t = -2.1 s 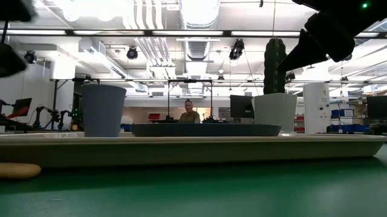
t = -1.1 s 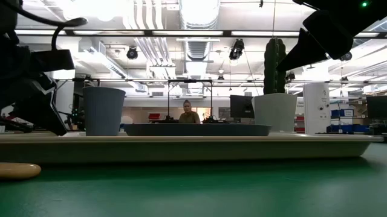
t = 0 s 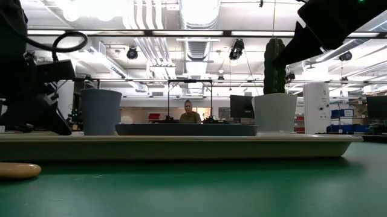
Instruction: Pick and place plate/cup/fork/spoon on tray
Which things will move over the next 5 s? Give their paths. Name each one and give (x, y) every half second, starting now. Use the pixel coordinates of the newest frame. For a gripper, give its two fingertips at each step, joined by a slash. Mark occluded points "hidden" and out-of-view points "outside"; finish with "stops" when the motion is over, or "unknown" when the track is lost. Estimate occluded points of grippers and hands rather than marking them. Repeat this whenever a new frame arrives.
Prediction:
dark blue plate: (186, 131) (182, 131) (181, 131) (181, 131) (181, 131) (181, 131) (181, 131) (175, 130) (169, 130) (163, 130) (163, 130)
robot's left gripper: (67, 132)/(67, 132) (68, 126)/(68, 126) (43, 114)/(43, 114) (71, 66)/(71, 66) (77, 63)/(77, 63) (77, 65)/(77, 65) (79, 65)/(79, 65) (80, 65)/(80, 65) (80, 65)/(80, 65) (80, 65)/(80, 65) (94, 43)/(94, 43)
robot's right gripper: (274, 66)/(275, 65) (273, 64)/(274, 64) (279, 75)/(280, 76) (272, 86)/(272, 86) (266, 104)/(267, 104) (273, 114)/(272, 111) (265, 118)/(267, 118) (263, 135)/(266, 132) (269, 146)/(271, 143) (267, 138)/(269, 138) (261, 78)/(263, 78)

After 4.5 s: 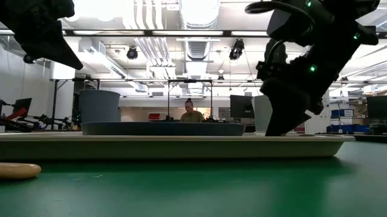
wooden-handled fork: hidden hidden hidden (228, 23) (206, 62) (184, 102) (175, 118) (174, 118) (174, 118) (175, 116) (176, 103)
robot's left gripper: (80, 65)/(80, 65) (94, 43)/(94, 43) outside outside outside (187, 6)/(188, 2) (166, 18)/(166, 17) (166, 64)/(164, 60) (152, 103)/(140, 101) (155, 107)/(145, 106) (157, 132)/(146, 133)
robot's right gripper: (267, 138)/(269, 138) (261, 78)/(263, 78) (258, 36)/(261, 37) (240, 9)/(243, 10) (212, 5)/(216, 5) (228, 12)/(228, 12) (244, 11)/(244, 11) (251, 20)/(251, 20) (251, 21)/(251, 21) (251, 22)/(251, 23) (252, 25)/(252, 25)

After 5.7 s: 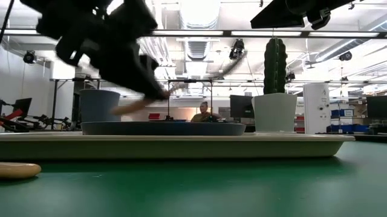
dark blue plate: (163, 130) (163, 130) (163, 130) (163, 130) (168, 130) (194, 130) (210, 130) stops
wooden-handled fork: (179, 86) (127, 71) (78, 68) (49, 102) (40, 109) (53, 114) (66, 123) (74, 132) hidden hidden hidden
robot's left gripper: (165, 93)/(163, 92) (147, 45)/(147, 43) (74, 71)/(75, 68) (41, 99)/(43, 97) (15, 107)/(18, 107) (62, 120)/(65, 119) (76, 125)/(80, 124) (78, 137)/(89, 134) (65, 124)/(67, 123) (48, 135)/(45, 136) (60, 137)/(59, 137)
robot's right gripper: (252, 26)/(252, 26) (237, 45)/(237, 46) (236, 87)/(236, 87) (233, 83)/(233, 83) (236, 86)/(236, 86) (236, 87)/(236, 87) (237, 88)/(237, 88) (237, 88)/(237, 88) (241, 93)/(241, 93) (249, 98)/(249, 98) (294, 117)/(294, 117)

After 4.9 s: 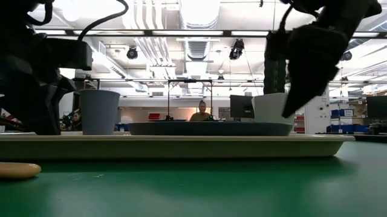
dark blue plate: (210, 130) (210, 130) (210, 130) (210, 130) (210, 130) (205, 130) (189, 130) (185, 130) stops
robot's left gripper: (57, 138)/(56, 138) (57, 134)/(57, 134) (70, 143)/(69, 143) (89, 107)/(88, 106) (117, 59)/(118, 59) (119, 53)/(120, 53) (119, 56)/(119, 56) (3, 43)/(2, 41) outside outside outside
robot's right gripper: (284, 114)/(284, 114) (300, 118)/(300, 118) (296, 119)/(296, 120) (295, 121)/(295, 122) (295, 124)/(295, 124) (293, 147)/(293, 147) (266, 128)/(266, 128) (270, 84)/(270, 84) (268, 84)/(268, 84) stops

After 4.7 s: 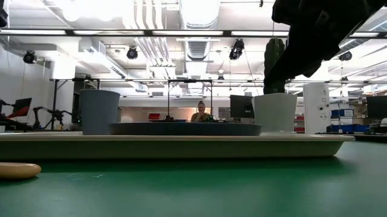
wooden-handled spoon: (17, 171) (17, 171) (13, 172) (15, 171) (22, 168) hidden (161, 20) (167, 21) (174, 23) (183, 24) (188, 22)
robot's left gripper: outside outside outside outside outside outside (136, 5)/(134, 4) (158, 26)/(156, 26) (167, 28)/(166, 29) (176, 24)/(175, 25) (179, 21)/(177, 23)
robot's right gripper: (267, 82)/(267, 82) (267, 82)/(267, 82) (268, 83)/(268, 83) (268, 82)/(268, 82) (269, 83)/(269, 83) (271, 83)/(271, 83) (257, 14)/(256, 15) (229, 1)/(229, 17) (201, 11)/(205, 29) (187, 27)/(193, 42) (189, 36)/(190, 37)

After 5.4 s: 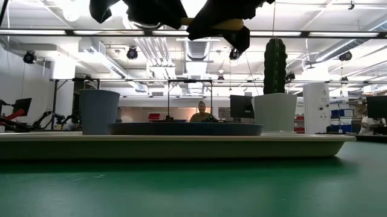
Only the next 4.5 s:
wooden-handled spoon: (187, 22) (216, 58) (255, 88) (294, 109) (282, 110) hidden hidden hidden hidden hidden
robot's left gripper: (181, 19)/(176, 24) (187, 0)/(181, 9) outside outside outside outside outside outside (128, 2)/(134, 2) (128, 2)/(134, 3)
robot's right gripper: (189, 35)/(189, 36) (206, 65)/(206, 65) (264, 100)/(265, 100) (289, 113)/(290, 114) (272, 122)/(275, 124) (261, 119)/(269, 124) (274, 117)/(274, 117) (257, 113)/(257, 113) (256, 112)/(256, 112) (267, 132)/(267, 132)

